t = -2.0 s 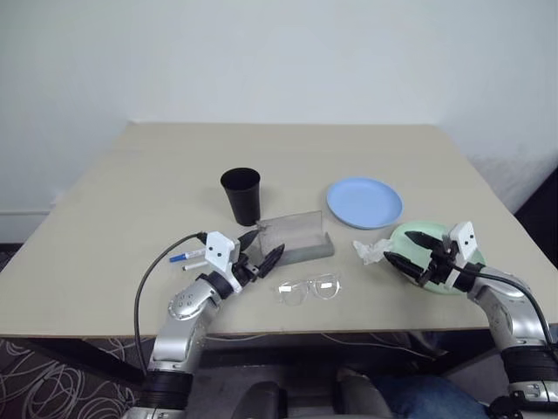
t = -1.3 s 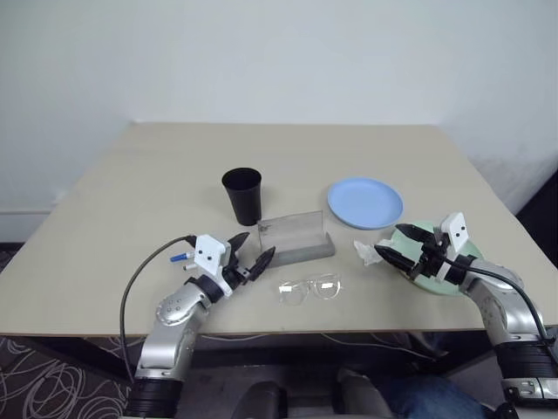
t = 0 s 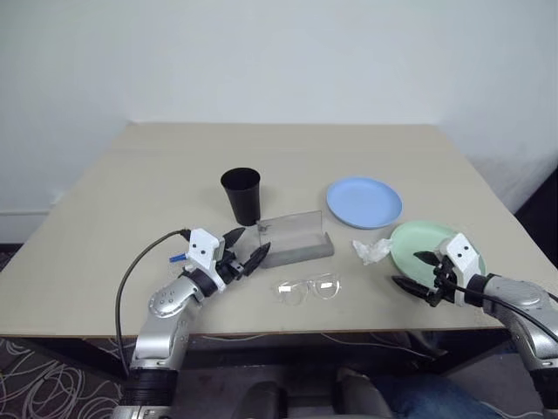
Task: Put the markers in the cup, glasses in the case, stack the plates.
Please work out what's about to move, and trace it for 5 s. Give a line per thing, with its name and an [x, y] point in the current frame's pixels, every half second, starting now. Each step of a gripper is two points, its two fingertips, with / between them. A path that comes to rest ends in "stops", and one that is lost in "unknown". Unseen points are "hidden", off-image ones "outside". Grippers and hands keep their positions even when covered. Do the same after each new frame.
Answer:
green plate: [438, 257] [438, 257] [438, 255] [440, 251] [446, 244] [452, 201] [371, 190] [362, 189] [365, 199] stops
right gripper: [414, 253]/[391, 278] [412, 255]/[388, 279] [410, 251]/[387, 271] [410, 255]/[400, 265] [412, 251]/[407, 258] [417, 219]/[413, 226] [360, 210]/[352, 216] [347, 203]/[342, 209] [357, 187]/[348, 205] [367, 225]/[361, 246] [368, 246]/[363, 260]

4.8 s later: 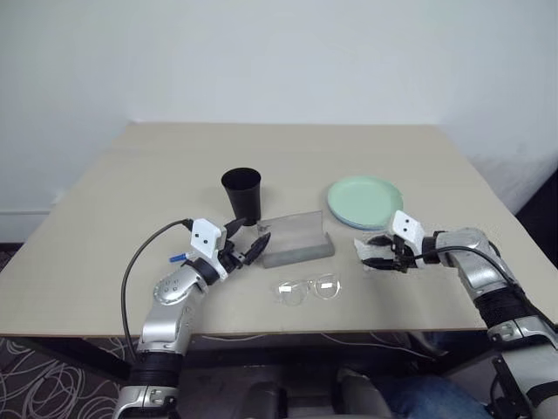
crumpled white tissue: [373, 251] [373, 251] [371, 230] [370, 208] stops
clear glasses: [309, 289] [309, 289] [306, 289] [303, 290] [303, 290] [303, 290] [303, 290] [303, 290] [303, 290] [304, 291] [305, 277]
left gripper: [246, 218]/[270, 232] [245, 217]/[270, 232] [244, 216]/[269, 231] [243, 216]/[268, 230] [264, 217]/[282, 239] [296, 249]/[301, 280] [305, 262]/[303, 293] [308, 269]/[303, 295] [309, 275]/[306, 293] [308, 282]/[307, 286] [308, 268]/[307, 273]
right gripper: [366, 243]/[361, 261] [370, 251]/[367, 258] [368, 225]/[366, 230] [367, 198]/[364, 202] [360, 218]/[356, 229] [349, 245]/[345, 259] [346, 251]/[341, 266] [345, 253]/[339, 268] [345, 252]/[340, 267] [347, 251]/[341, 265] [350, 247]/[344, 261]

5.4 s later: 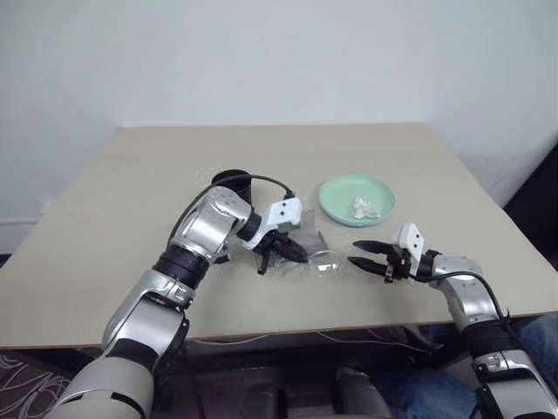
clear glasses: [306, 265] [296, 241] [291, 229] [291, 239] [289, 244] [288, 245] [288, 245] [288, 245] hidden hidden hidden
grey glasses case: [289, 241] [289, 241] [289, 241] [289, 241] [290, 243] [290, 244] [291, 246] [293, 251] stops
left gripper: [308, 257]/[307, 262] [300, 233]/[298, 238] [295, 223]/[294, 228] [294, 234]/[293, 241] [295, 228]/[295, 240] [296, 202]/[299, 218] [286, 211]/[287, 217] [287, 232]/[288, 237] [271, 245]/[272, 253] [234, 240]/[235, 256] [207, 250]/[206, 274]
right gripper: [352, 244]/[347, 258] [352, 242]/[347, 257] [350, 244]/[345, 259] [350, 247]/[344, 262] [348, 246]/[342, 261] [347, 246]/[342, 261] [347, 245]/[341, 260] [346, 245]/[341, 260] [345, 246]/[339, 260] [342, 246]/[336, 261] [337, 247]/[331, 262]

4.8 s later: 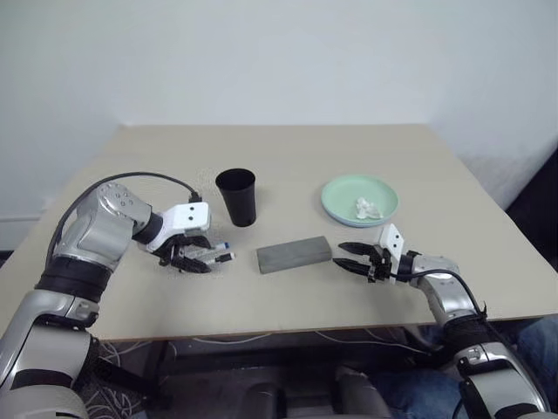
black-capped marker: [206, 264] [206, 264] [206, 264] [206, 264] [235, 233] [265, 202] [258, 163] [247, 168] [235, 173] hidden [236, 201]
left gripper: [212, 247]/[211, 271] [200, 255]/[198, 278] [210, 258]/[209, 278] [213, 259]/[212, 278] [239, 228]/[238, 240] [266, 197]/[265, 203] [259, 154]/[263, 160] [247, 152]/[257, 159] [235, 150]/[250, 158] [233, 143]/[252, 156] [214, 142]/[231, 167]

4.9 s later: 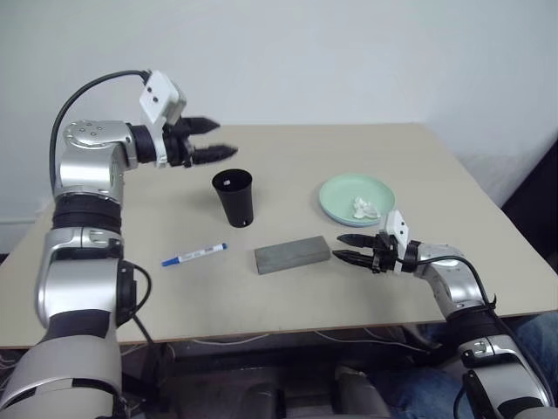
blue-capped marker: [195, 254] [195, 254] [195, 254] [196, 253] [198, 252] [269, 175] [237, 148] [241, 161] [240, 196] stops
left gripper: [220, 125]/[238, 149] [192, 212]/[201, 240] [194, 233]/[201, 260] [196, 247]/[200, 263] [198, 251]/[200, 258] [270, 176]/[271, 182] [234, 148]/[242, 151] [235, 155]/[246, 160] [234, 158]/[252, 166] [242, 170]/[257, 181] [247, 190]/[260, 201]
right gripper: [337, 237]/[332, 252] [334, 237]/[330, 251] [334, 237]/[330, 251] [335, 233]/[331, 248] [337, 230]/[331, 245] [337, 227]/[332, 242] [334, 217]/[329, 232] [333, 214]/[327, 229] [333, 212]/[327, 228] [339, 214]/[333, 228] [350, 217]/[344, 230]

